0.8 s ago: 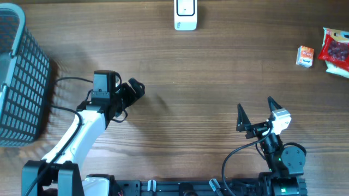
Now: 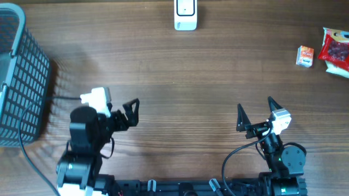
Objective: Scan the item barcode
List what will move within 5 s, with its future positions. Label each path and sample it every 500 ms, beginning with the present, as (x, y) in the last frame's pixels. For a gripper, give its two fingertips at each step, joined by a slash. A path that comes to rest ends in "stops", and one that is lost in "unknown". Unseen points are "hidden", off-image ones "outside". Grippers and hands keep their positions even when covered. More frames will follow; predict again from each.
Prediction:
robot's left gripper: (113, 104)/(137, 101) (110, 110)/(135, 108) (99, 108)/(124, 107) (98, 104)/(123, 103) (97, 103)/(125, 105) (97, 103)/(124, 105) (88, 105)/(116, 103) stops

